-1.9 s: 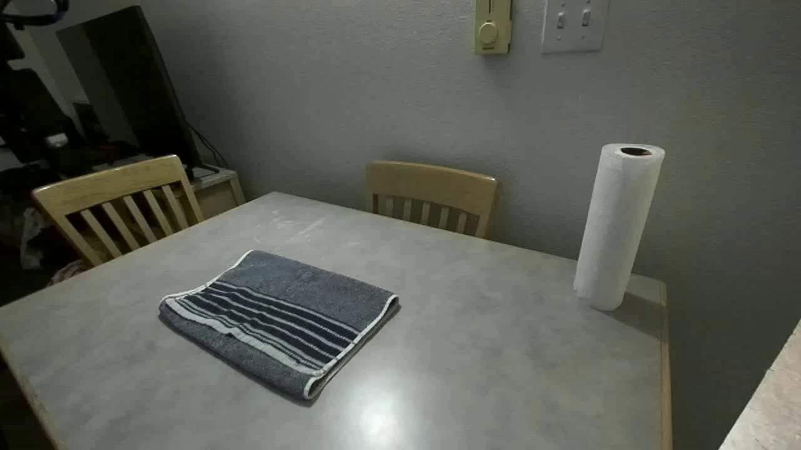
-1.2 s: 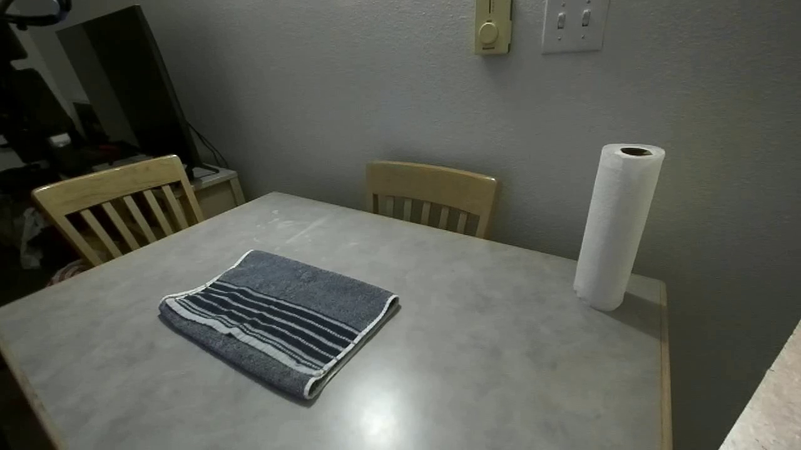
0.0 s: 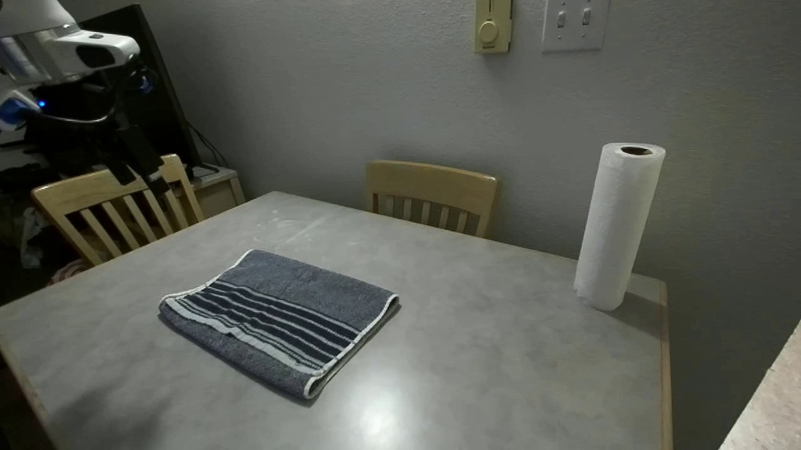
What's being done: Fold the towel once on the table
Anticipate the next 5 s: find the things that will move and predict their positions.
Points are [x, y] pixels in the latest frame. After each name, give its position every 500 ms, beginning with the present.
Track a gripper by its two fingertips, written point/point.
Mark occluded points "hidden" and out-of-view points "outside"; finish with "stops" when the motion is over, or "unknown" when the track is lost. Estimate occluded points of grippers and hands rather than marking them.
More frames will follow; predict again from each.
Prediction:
gripper: [164, 189]/[131, 181] [156, 196]/[129, 190] [183, 224]/[158, 219] [191, 232]/[166, 226] [201, 263]/[176, 257] [209, 273]/[186, 268] [218, 286]/[194, 282] [218, 286]/[194, 284] [210, 292]/[185, 292] [207, 294]/[183, 297] [220, 285]/[202, 284]

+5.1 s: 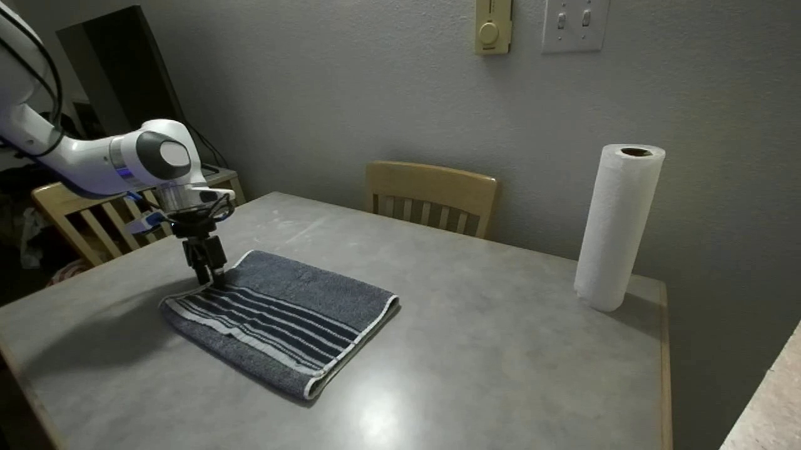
blue striped towel: [279, 319] [279, 319] [279, 319] [279, 319] [280, 319] [280, 316] [278, 308] [271, 297] [265, 286] [262, 278] [260, 281]
gripper: [221, 284]/[206, 282] [220, 284]/[208, 281] [221, 284]/[211, 282] [223, 284]/[215, 283] [223, 288]/[219, 288] [223, 287]/[222, 287] [229, 271]/[227, 271] [230, 247]/[228, 247] [223, 232]/[220, 232] [225, 218]/[221, 218] [221, 231]/[217, 231]

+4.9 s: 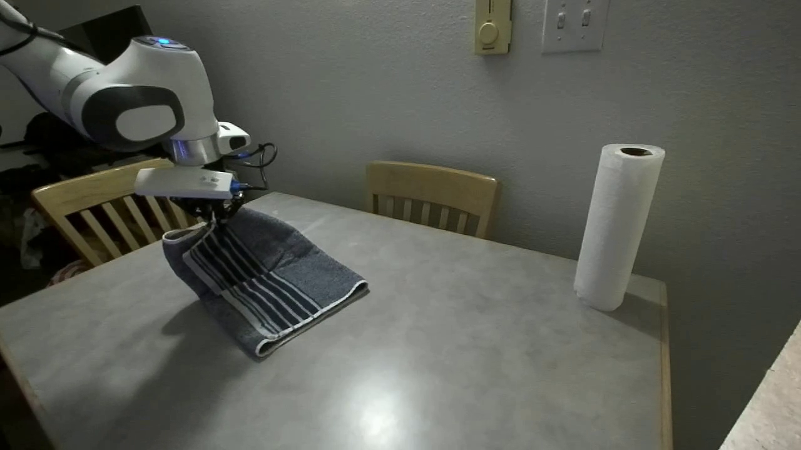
blue striped towel: [260, 280] [259, 285] [260, 285] [260, 286] [260, 286] [259, 288] [258, 289] [259, 291] [262, 294] [269, 295] [271, 298]
gripper: [222, 229]/[218, 229] [217, 243]/[213, 243] [221, 245]/[217, 245] [222, 247]/[218, 247] [228, 247]/[224, 247] [227, 250]/[223, 250] [223, 250]/[219, 250] [217, 253]/[213, 254] [227, 262]/[223, 263] [243, 259]/[239, 259] [250, 269]/[246, 270]

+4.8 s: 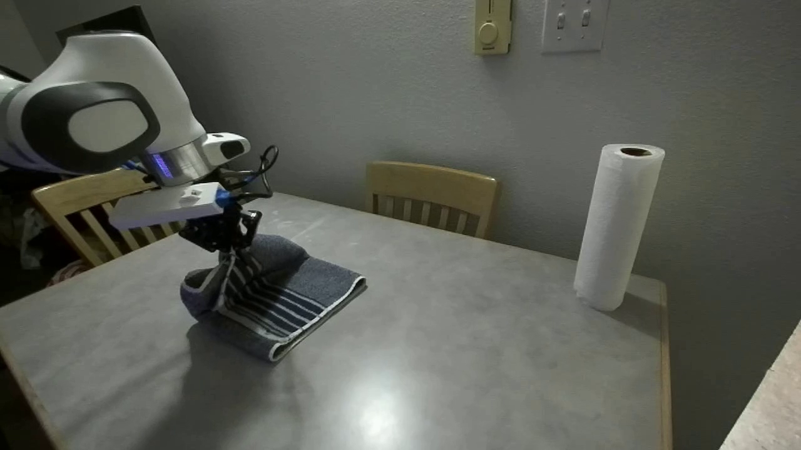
blue striped towel: [270, 295] [273, 303] [274, 304] [276, 304] [280, 308] stops
gripper: [246, 261]/[242, 262] [256, 289]/[252, 289] [265, 309]/[261, 309] [274, 310]/[270, 311] [294, 281]/[274, 283] [249, 210]/[212, 219] [224, 233]/[200, 233] [214, 253]/[211, 252] [214, 275]/[214, 275] [218, 292]/[218, 291] [229, 294]/[229, 294]

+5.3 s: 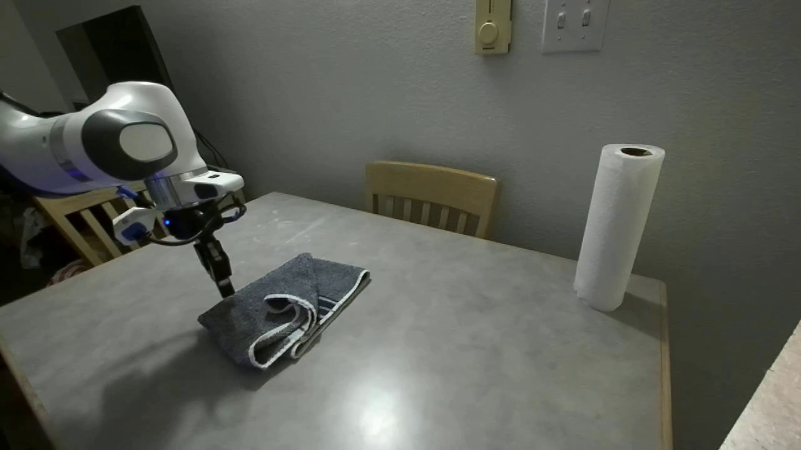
gripper: [228, 293]/[228, 293] [237, 308]/[237, 308] [247, 314]/[246, 313] [250, 308]/[249, 308] [264, 303]/[264, 303] [284, 305]/[284, 305] [310, 295]/[310, 295] [325, 274]/[324, 274] [297, 246]/[297, 246] [273, 229]/[272, 229] [263, 245]/[263, 245]

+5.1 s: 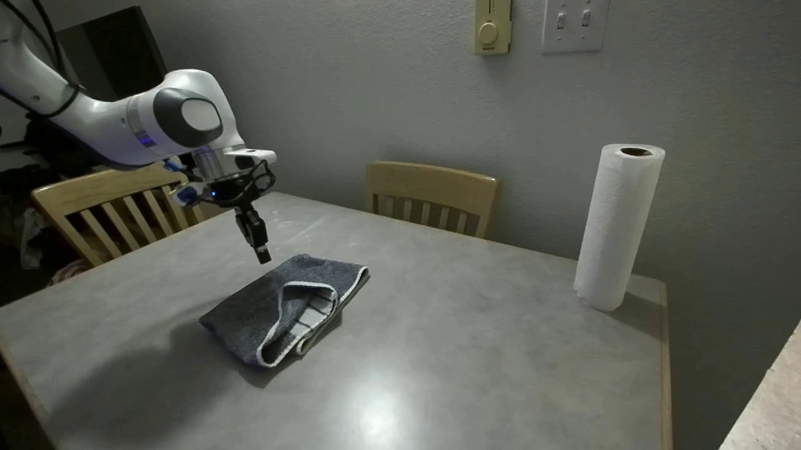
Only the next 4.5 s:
gripper: [265, 259]/[265, 259] [279, 297]/[279, 297] [282, 310]/[282, 310] [258, 302]/[258, 303] [284, 284]/[284, 284] [306, 276]/[306, 276] [299, 302]/[299, 302] [300, 300]/[300, 300] [269, 288]/[268, 288] [228, 242]/[217, 236]

